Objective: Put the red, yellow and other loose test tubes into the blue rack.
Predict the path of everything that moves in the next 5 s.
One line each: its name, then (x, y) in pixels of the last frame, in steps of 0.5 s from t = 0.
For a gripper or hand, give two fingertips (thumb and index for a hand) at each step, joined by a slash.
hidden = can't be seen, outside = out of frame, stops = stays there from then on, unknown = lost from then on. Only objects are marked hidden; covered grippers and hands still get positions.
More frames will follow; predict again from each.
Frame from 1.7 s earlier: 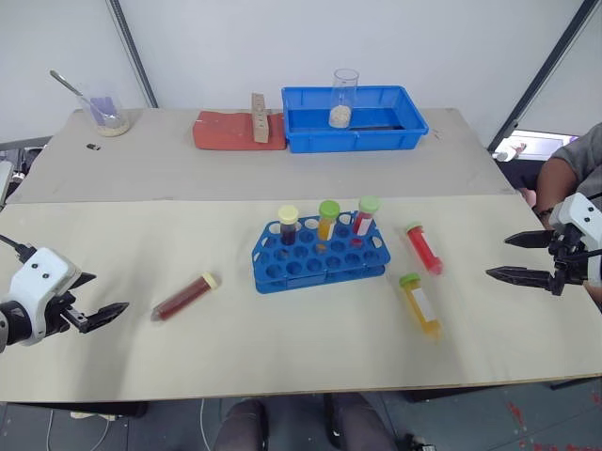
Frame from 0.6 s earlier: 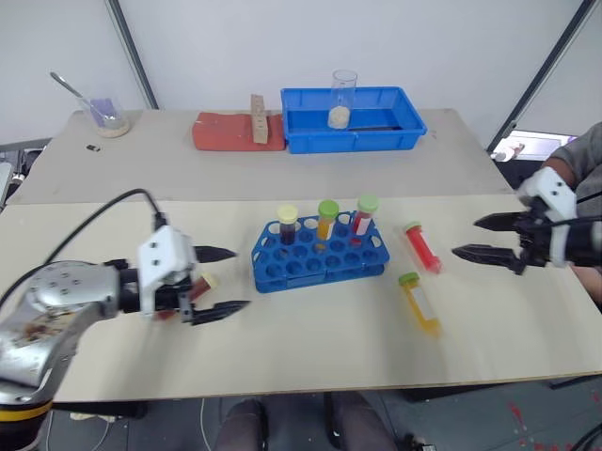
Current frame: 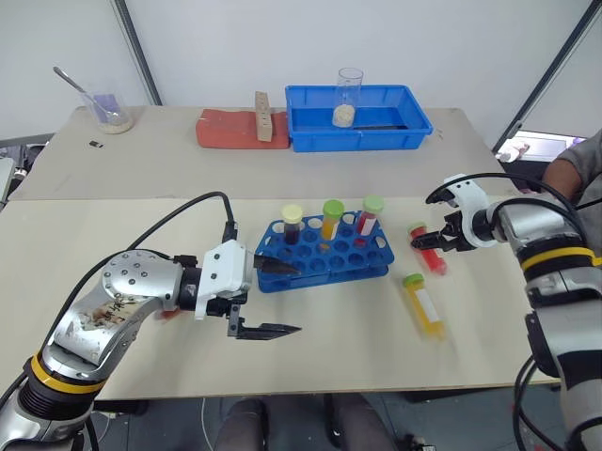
red test tube with green cap: (428, 249) (435, 239) (429, 234) (400, 235) (376, 233) (373, 231) (375, 232) (379, 233) (383, 235) (383, 244) (382, 251)
left gripper: (301, 272)/(302, 329) (304, 260)/(308, 317) (301, 250)/(308, 305) (296, 247)/(304, 301) (299, 248)/(307, 302) (301, 247)/(310, 300) (305, 246)/(315, 298) (305, 249)/(315, 300) (305, 251)/(314, 302) (306, 251)/(316, 302) (308, 262)/(314, 317)
right gripper: (426, 236)/(410, 244) (433, 227)/(418, 236) (429, 222)/(412, 232) (404, 221)/(383, 231) (382, 218)/(362, 226) (380, 216)/(359, 223) (386, 218)/(363, 221) (391, 223)/(368, 222) (396, 227)/(373, 223) (407, 240)/(374, 246) (430, 257)/(391, 272)
hand on the right: outside outside outside (569, 256)/(574, 270) (567, 256)/(572, 269) (566, 256)/(571, 269) (567, 258)/(571, 270) (570, 264)/(574, 275) (573, 269)/(577, 280) (575, 271)/(579, 281) outside

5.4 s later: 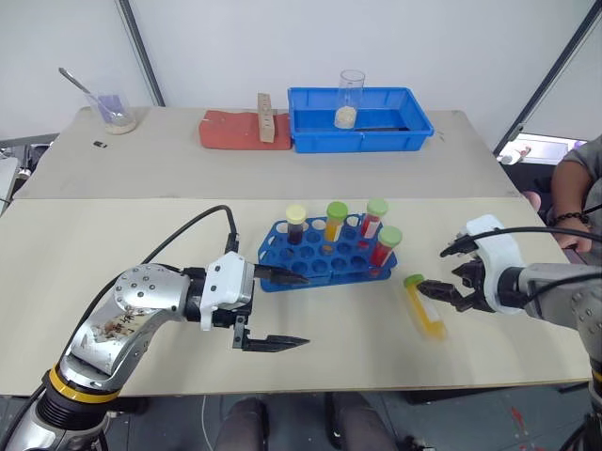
yellow test tube with green cap: (424, 308) (424, 308) (440, 315) (352, 291) (338, 242) (338, 240) (341, 244) (344, 256) (345, 256) (349, 256) (351, 256)
left gripper: (310, 281)/(310, 341) (318, 287)/(318, 348) (306, 275)/(309, 333) (258, 249)/(270, 297) (264, 250)/(276, 300) (274, 252)/(286, 302) (277, 251)/(289, 300) (270, 246)/(284, 294) (219, 253)/(235, 294) (189, 265)/(202, 302) (201, 259)/(212, 290)
right gripper: (451, 272)/(416, 287) (420, 287)/(404, 296) (431, 294)/(415, 304) (350, 268)/(332, 282) (348, 219)/(325, 225) (350, 218)/(324, 222) (355, 222)/(327, 227) (363, 231)/(326, 251) (364, 261)/(341, 297) (353, 282)/(348, 336) (337, 288)/(338, 345)
hand on the right: outside outside outside (567, 255)/(576, 274) (568, 267)/(574, 278) (570, 269)/(575, 279) (571, 270)/(577, 281) (569, 268)/(574, 279) (572, 269)/(578, 280) (579, 273)/(585, 285) (581, 275)/(588, 287)

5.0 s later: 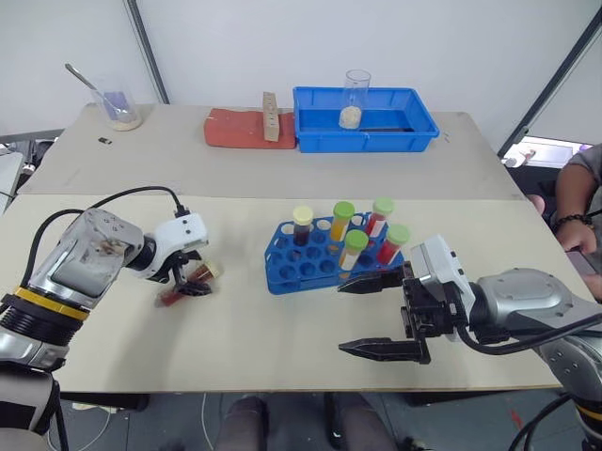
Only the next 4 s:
brown test tube with cream cap: (189, 285) (185, 283) (221, 252) (311, 248) (324, 244) (323, 245) (320, 245) (314, 253) (311, 258)
left gripper: (201, 258)/(213, 290) (202, 268)/(209, 284) (238, 232)/(247, 253) (320, 224)/(334, 242) (332, 220)/(346, 235) (328, 223)/(344, 238) (314, 223)/(333, 241) (269, 234)/(288, 265) (222, 244)/(242, 284)
right gripper: (337, 289)/(338, 347) (346, 270)/(344, 326) (374, 263)/(368, 317) (389, 267)/(372, 316) (388, 272)/(370, 321) (389, 267)/(369, 314) (392, 262)/(371, 308) (414, 259)/(395, 304) (437, 258)/(422, 303)
hand on the left: (586, 253)/(569, 254) (586, 253)/(569, 254) (596, 254)/(575, 255) (599, 244)/(557, 243) outside (545, 213)/(534, 203) (557, 211)/(539, 208) (559, 210)/(541, 207) (563, 210)/(544, 207)

